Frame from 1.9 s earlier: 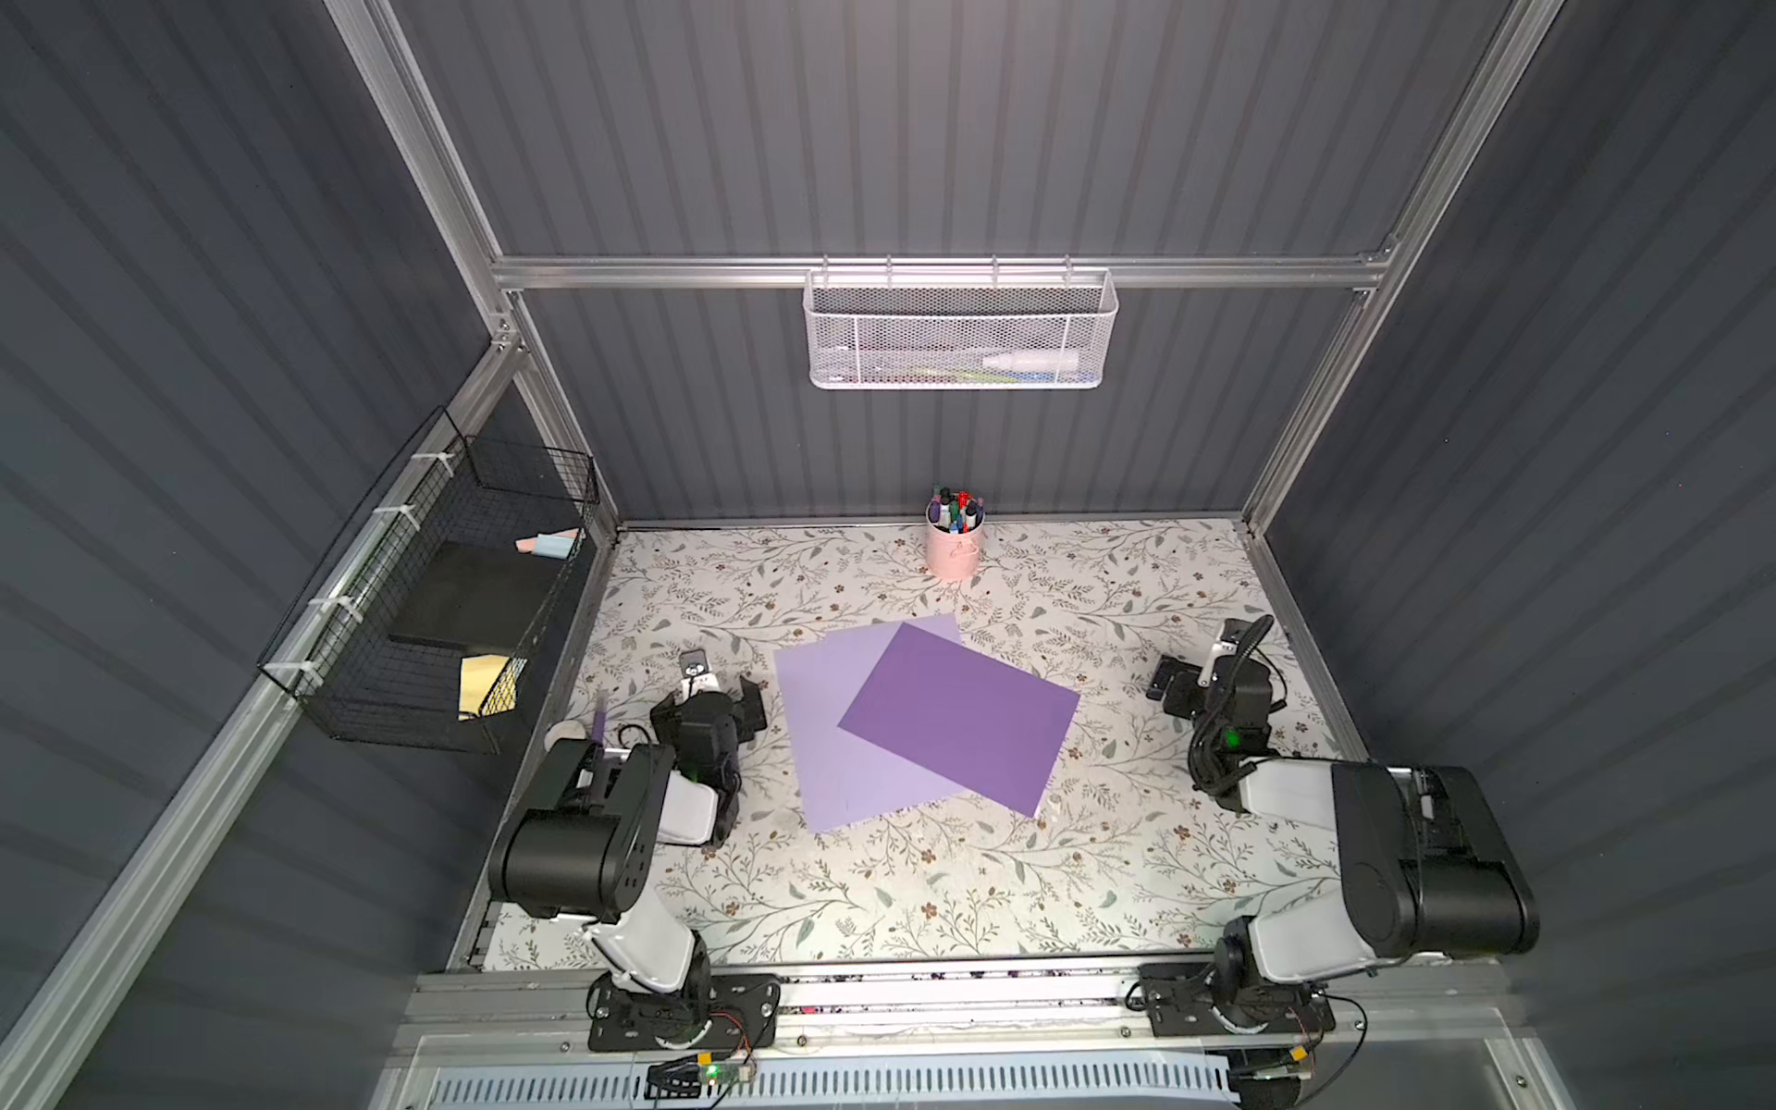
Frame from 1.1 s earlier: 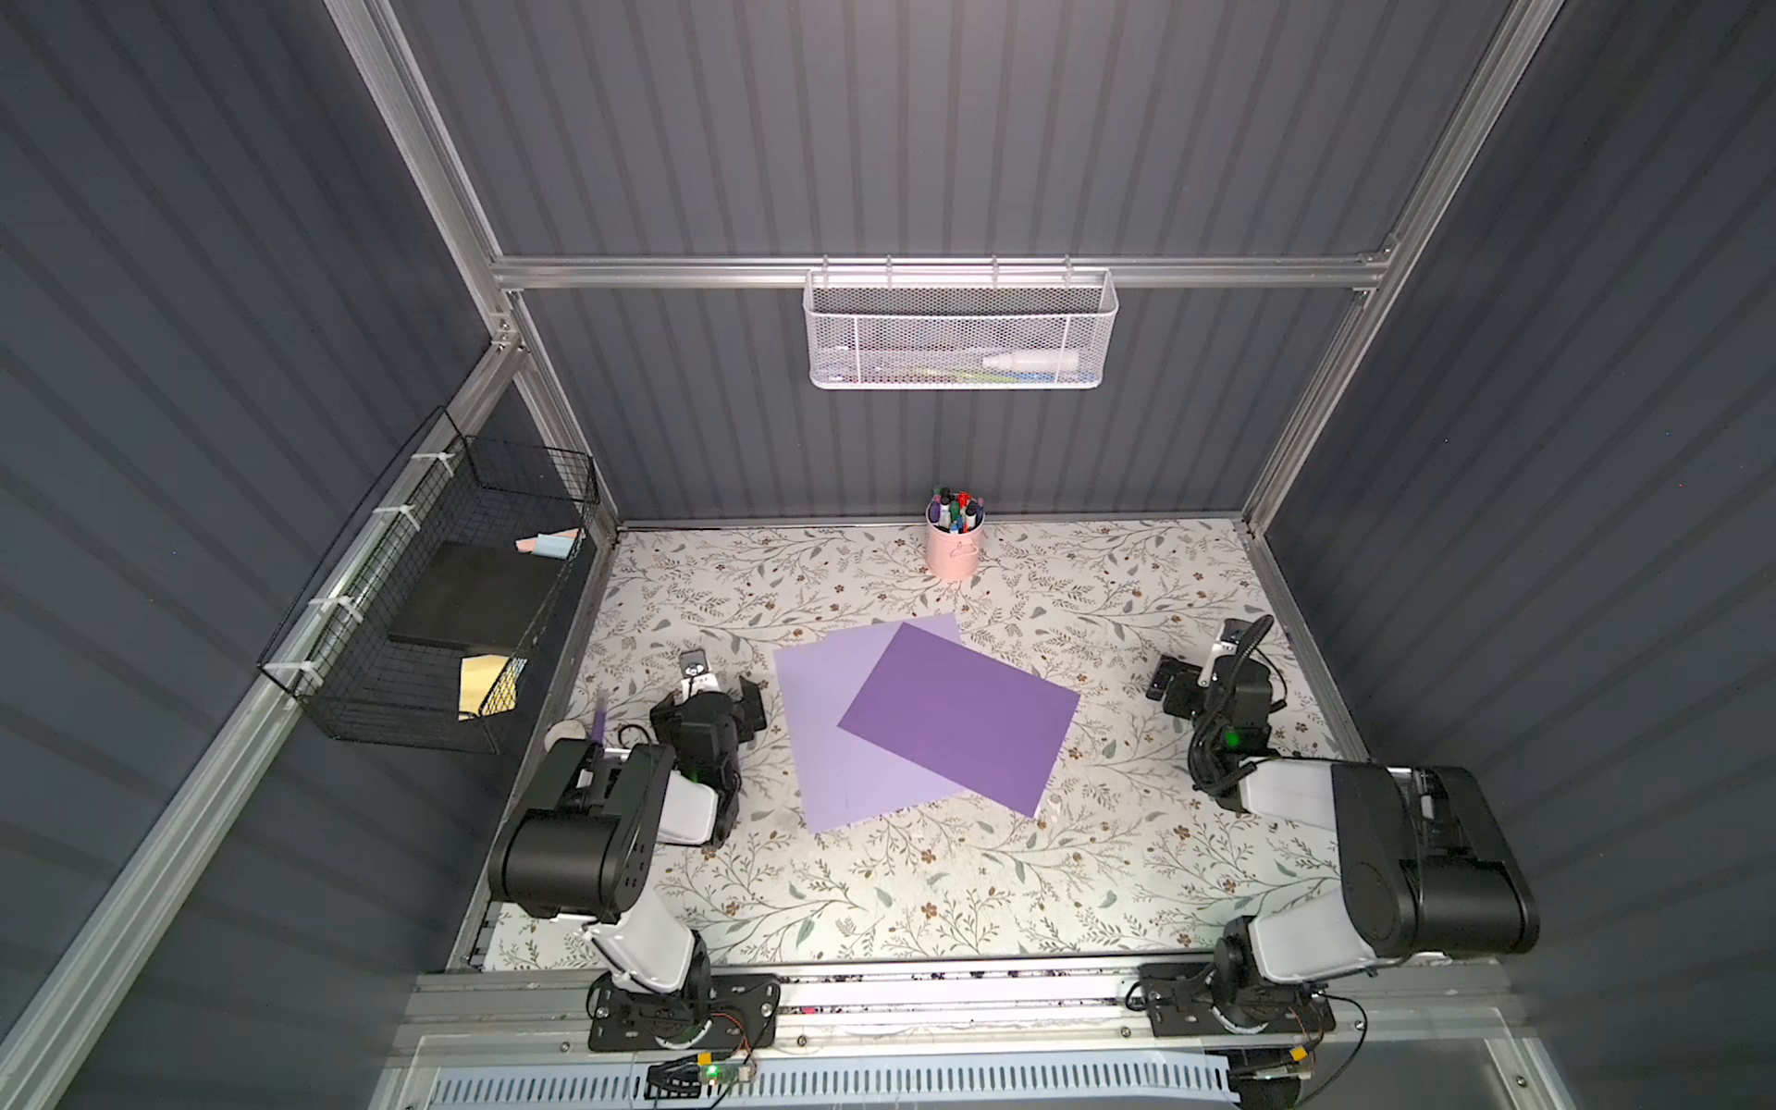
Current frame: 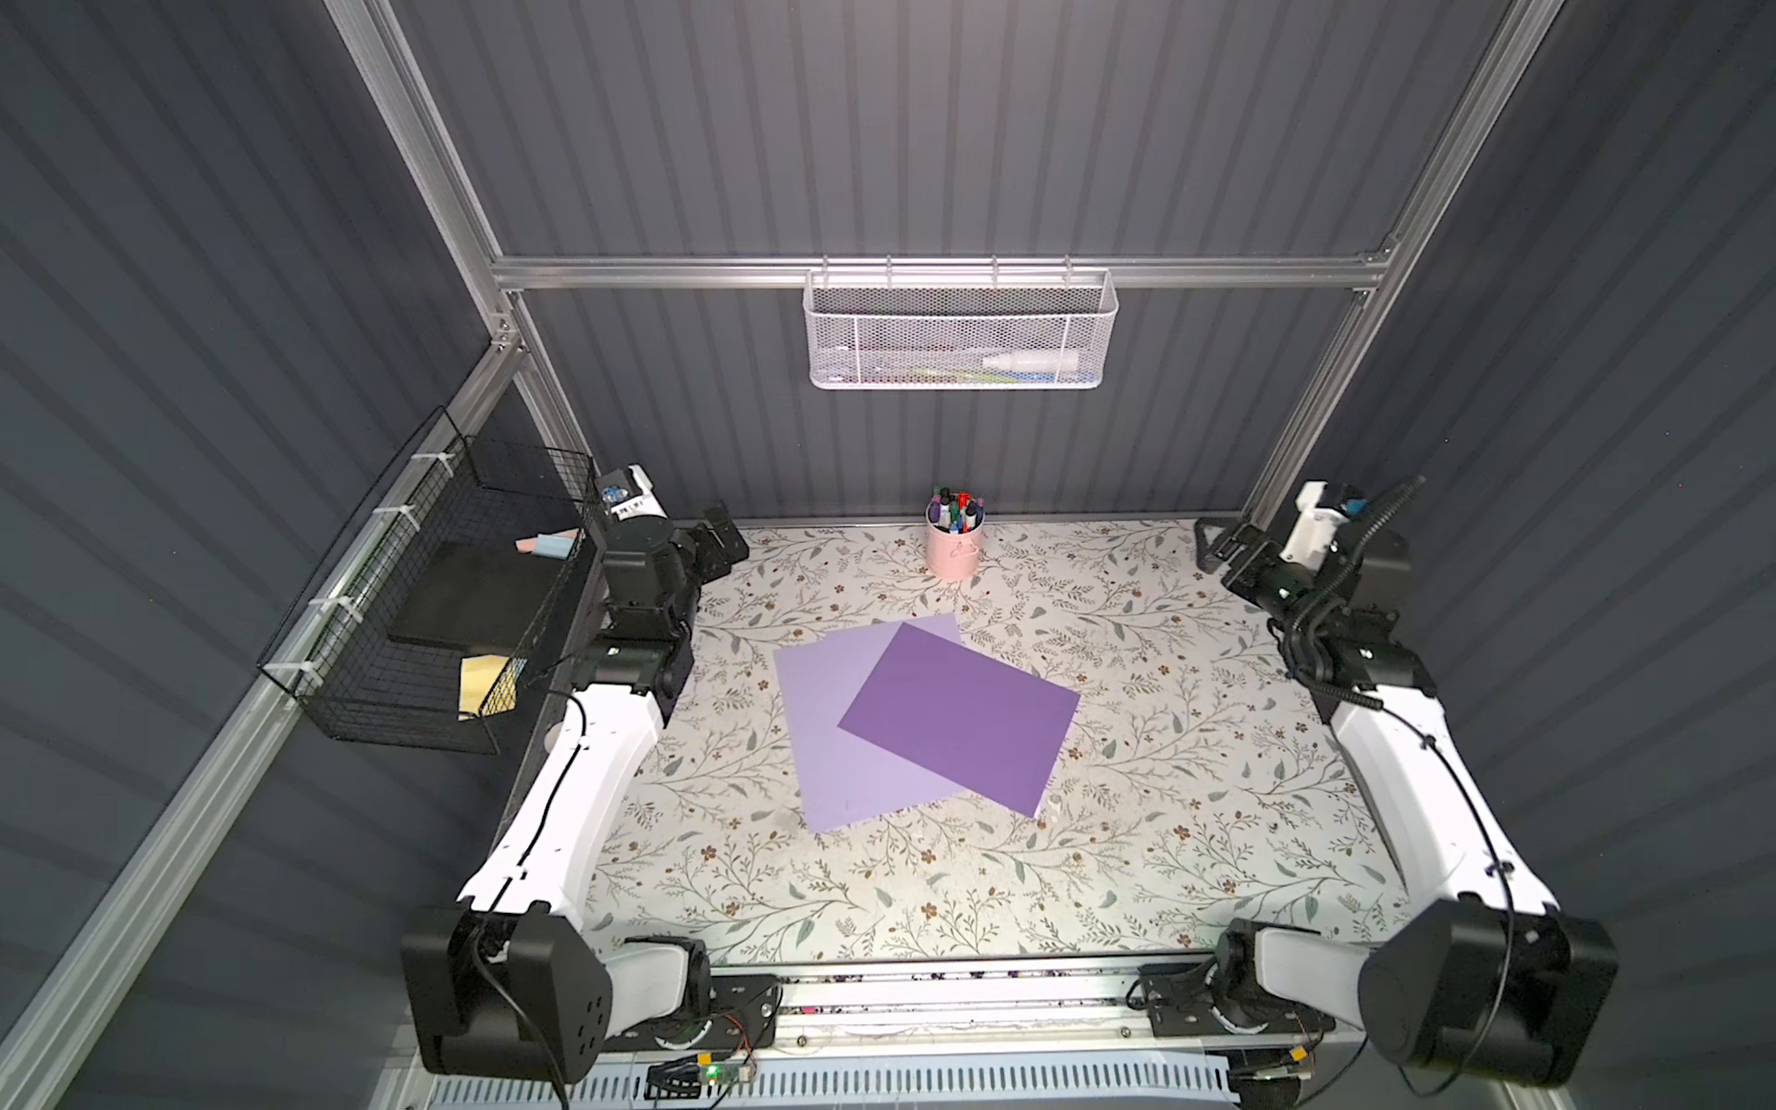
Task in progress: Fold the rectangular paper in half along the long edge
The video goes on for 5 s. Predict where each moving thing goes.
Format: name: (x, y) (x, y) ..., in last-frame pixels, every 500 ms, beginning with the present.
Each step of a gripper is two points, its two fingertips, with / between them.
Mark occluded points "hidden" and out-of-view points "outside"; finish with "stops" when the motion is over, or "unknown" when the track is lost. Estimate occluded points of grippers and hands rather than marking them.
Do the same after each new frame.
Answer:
dark purple paper: (963, 713) (963, 713) (963, 713) (963, 713) (968, 722) (971, 727) (971, 727) (989, 724) (1032, 716) stops
lavender paper sheet: (913, 708) (913, 708) (913, 708) (913, 708) (913, 708) (913, 708) (913, 708) (932, 700) (980, 680) stops
left gripper: (644, 519)/(724, 508) (808, 558)/(841, 549) (808, 574)/(838, 566) (808, 586)/(835, 574) (814, 594)/(840, 583) (817, 602)/(842, 591) (818, 605)/(840, 615) (821, 606)/(838, 647) (821, 608)/(838, 649) (856, 619)/(870, 662) (891, 630)/(902, 674)
right gripper: (1202, 522)/(1202, 566) (1013, 552)/(1002, 586) (1005, 608)/(999, 644) (1041, 635)/(1035, 674) (1035, 700)/(1028, 740) (1007, 710)/(1002, 750) (951, 668)/(955, 702) (951, 660)/(961, 692) (1018, 647)/(1024, 680) (1070, 669)/(1077, 705) (1121, 691)/(1129, 730)

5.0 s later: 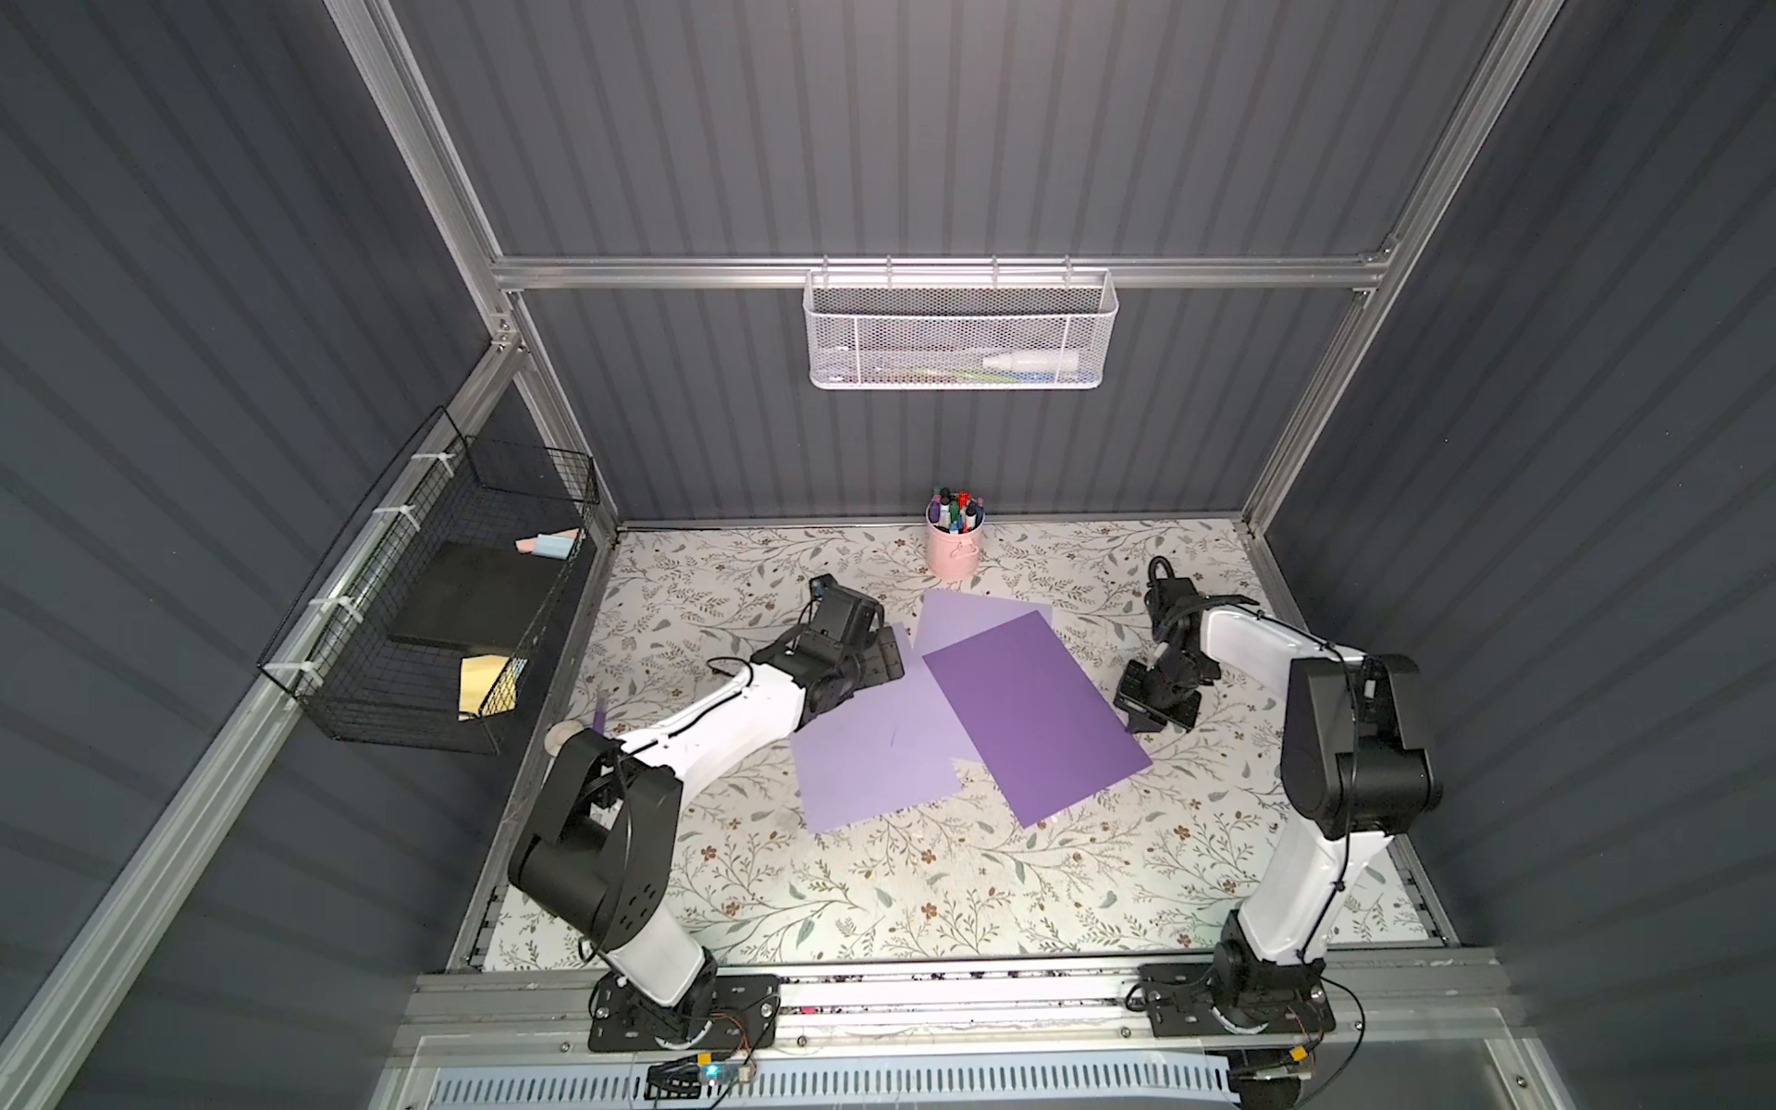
dark purple paper: (1032, 716) (1020, 721) (1009, 726) (997, 730) (990, 728) (982, 727) (981, 715) (987, 704) (996, 714) (1006, 719) (1010, 719)
left gripper: (891, 630)/(902, 674) (904, 644)/(913, 687) (917, 658)/(924, 700) (928, 671)/(933, 713) (931, 684)/(934, 726) (935, 697)/(935, 738) stops
right gripper: (1121, 691)/(1129, 730) (1097, 702)/(1116, 737) (1074, 713)/(1102, 744) (1050, 720)/(1087, 748) (1029, 715)/(1068, 740) (1007, 710)/(1049, 733) (992, 697)/(1036, 719) (1001, 669)/(1040, 692) (1012, 685)/(1054, 706) (1034, 694)/(1077, 712) (1050, 699)/(1090, 718)

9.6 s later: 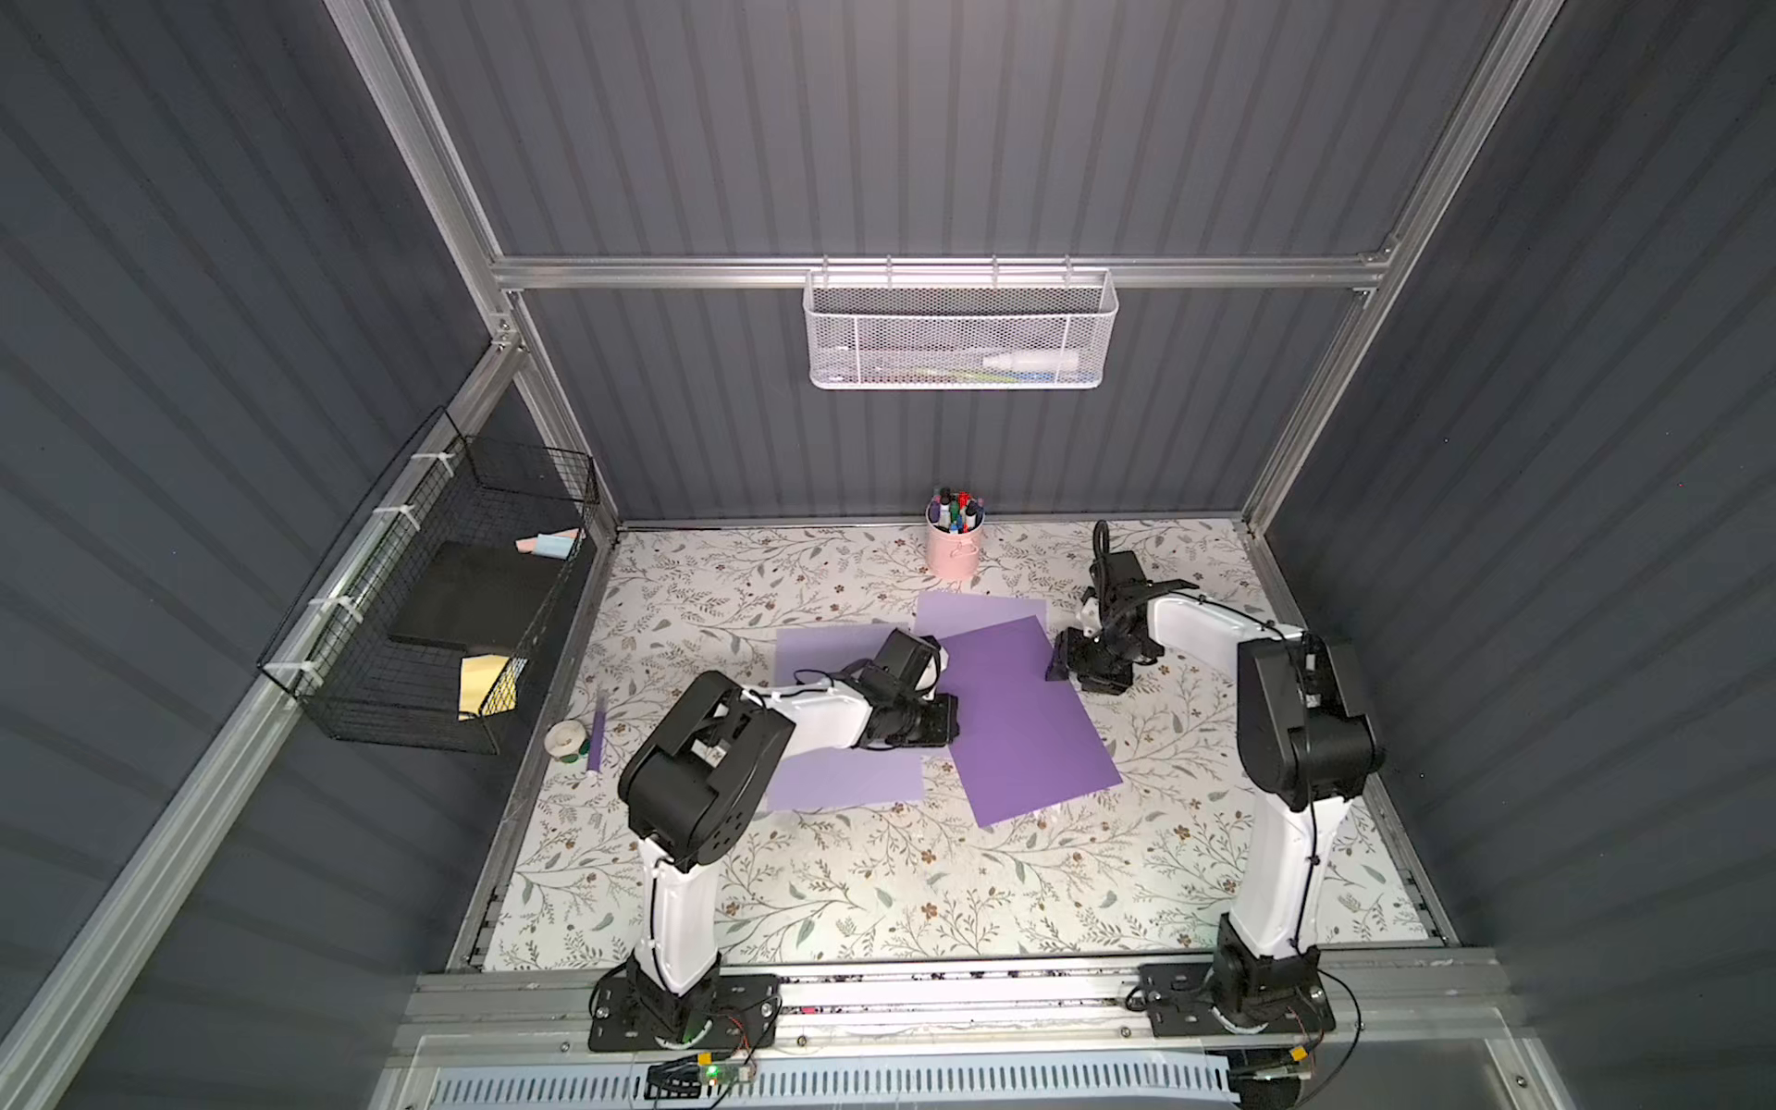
right gripper: (1046, 674)/(1082, 688) (1038, 670)/(1075, 685) (1030, 666)/(1068, 682) (1031, 674)/(1070, 691) (1063, 726)/(1104, 746) (1072, 741)/(1109, 761) (1059, 721)/(1086, 741) (1058, 720)/(1080, 738) (1063, 727)/(1085, 744) (1066, 730)/(1099, 741) (1060, 719)/(1096, 730)

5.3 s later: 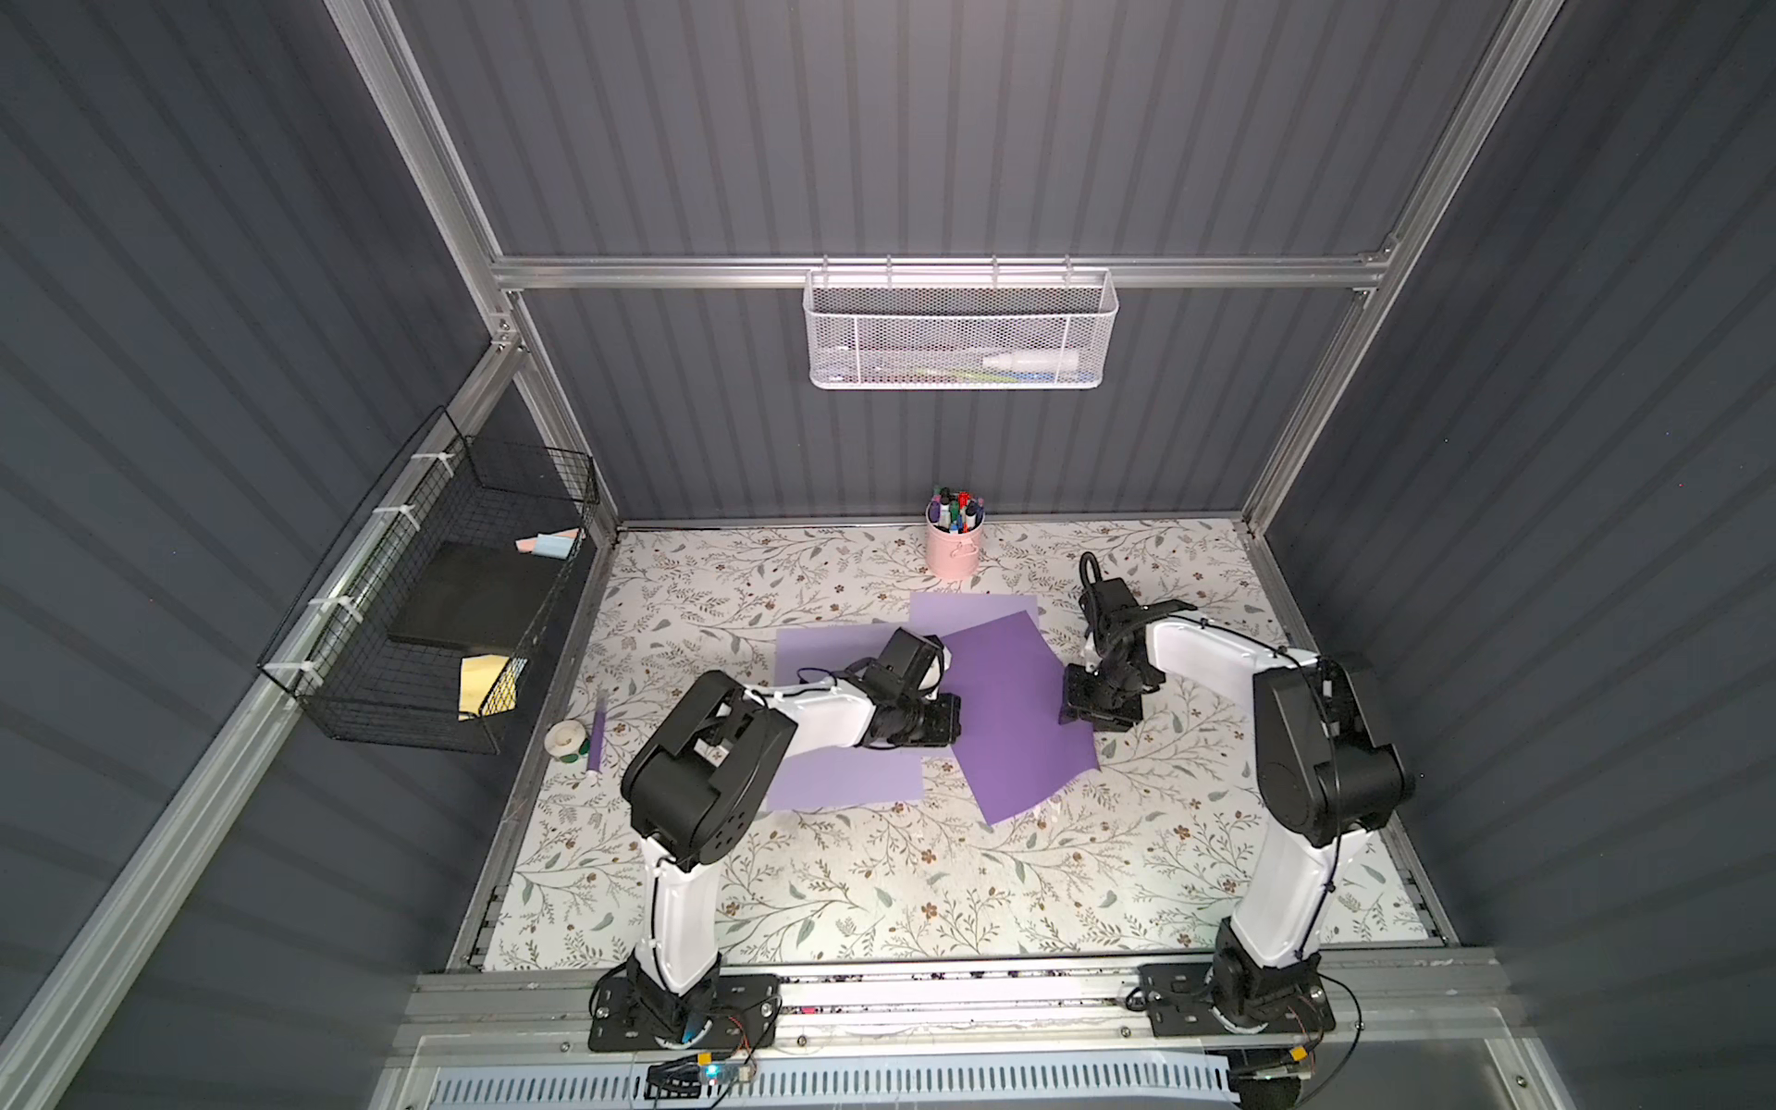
dark purple paper: (1018, 716) (1018, 716) (1018, 716) (1018, 716) (1018, 716) (1016, 716) (1030, 688) (1018, 691) (988, 700) (979, 719) (983, 752)
left gripper: (960, 699)/(960, 738) (960, 699)/(960, 738) (960, 699)/(960, 738) (960, 699)/(960, 738) (960, 699)/(960, 738) (960, 699)/(960, 738) (971, 675)/(968, 718) (962, 657)/(958, 703) (919, 635)/(921, 684) (905, 647)/(909, 696) (919, 685)/(920, 731)
right gripper: (1060, 719)/(1091, 730) (1063, 714)/(1089, 724) (1066, 709)/(1087, 719) (1068, 705)/(1085, 713) (1073, 723)/(1087, 732) (1061, 723)/(1074, 733) (1068, 703)/(1079, 712) (1039, 680)/(1046, 689) (1021, 682)/(1026, 690) (1032, 718)/(1038, 727) (1044, 769)/(1052, 777)

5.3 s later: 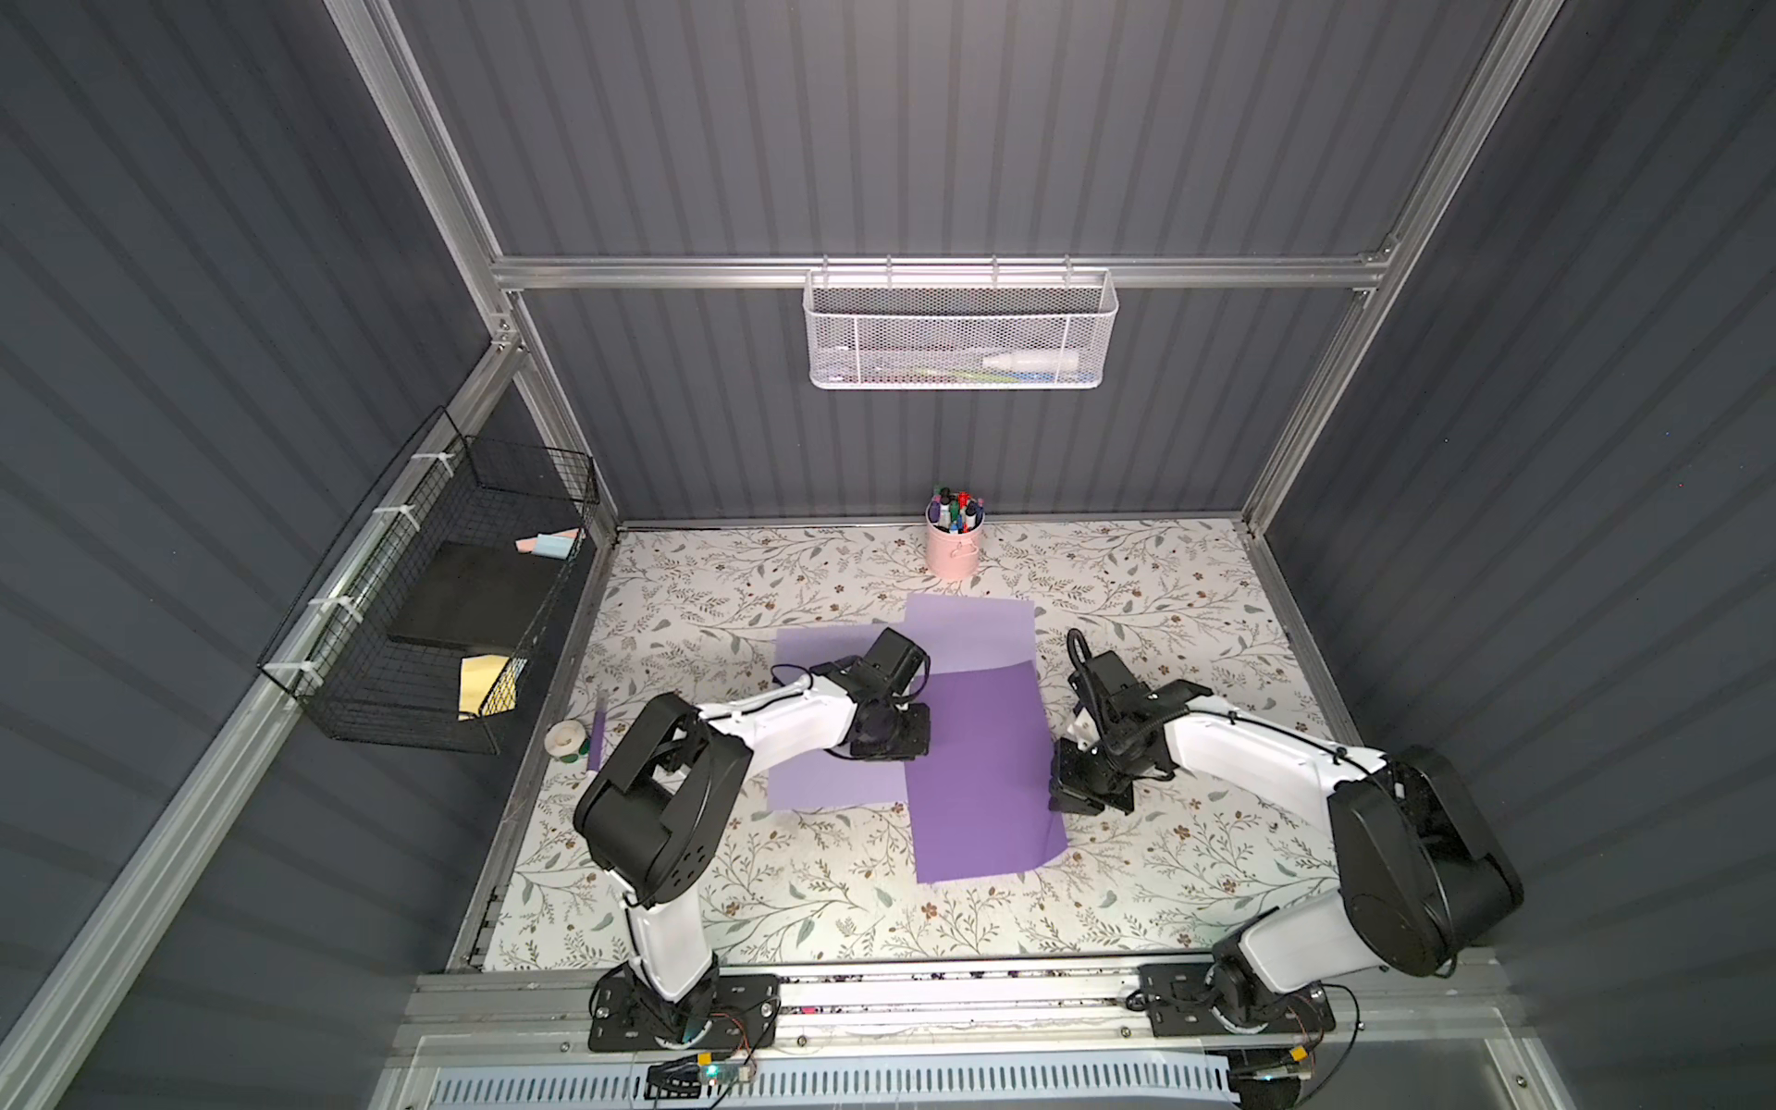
dark purple paper: (985, 771) (973, 761) (961, 758) (956, 758) stops
right gripper: (1052, 799)/(1060, 808) (1022, 778)/(1030, 786) (976, 773)/(984, 781) (946, 790)/(954, 799) (937, 801)/(946, 808) (930, 799)/(939, 805) stops

